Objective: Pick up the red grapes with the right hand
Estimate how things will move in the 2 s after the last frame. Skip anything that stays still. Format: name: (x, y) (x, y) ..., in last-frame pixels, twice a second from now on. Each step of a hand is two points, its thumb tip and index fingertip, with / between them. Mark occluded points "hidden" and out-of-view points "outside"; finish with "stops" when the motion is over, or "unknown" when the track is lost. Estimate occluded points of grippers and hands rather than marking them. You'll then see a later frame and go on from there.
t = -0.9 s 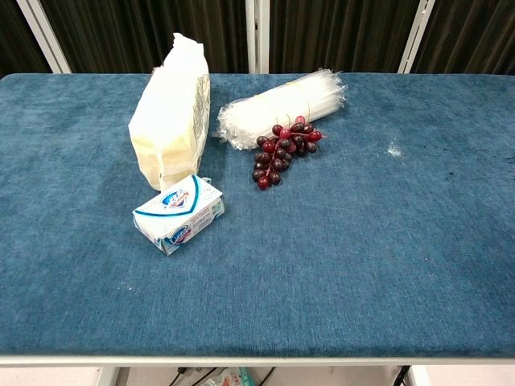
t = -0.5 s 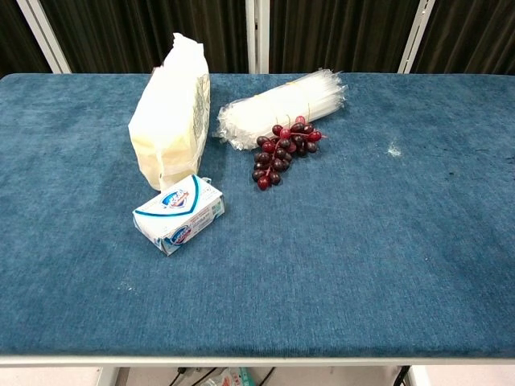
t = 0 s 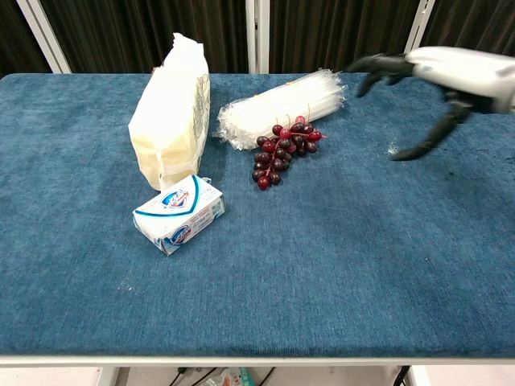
bunch of red grapes: (284, 150) (282, 150) (273, 152) (274, 135) (261, 47)
wrapped bundle of clear straws: (281, 109) (278, 110) (265, 111) stops
right robot hand: (393, 158)/(342, 71) (309, 165)/(282, 110) (278, 163)/(264, 136) (282, 138)/(274, 117) (282, 58)/(266, 20)

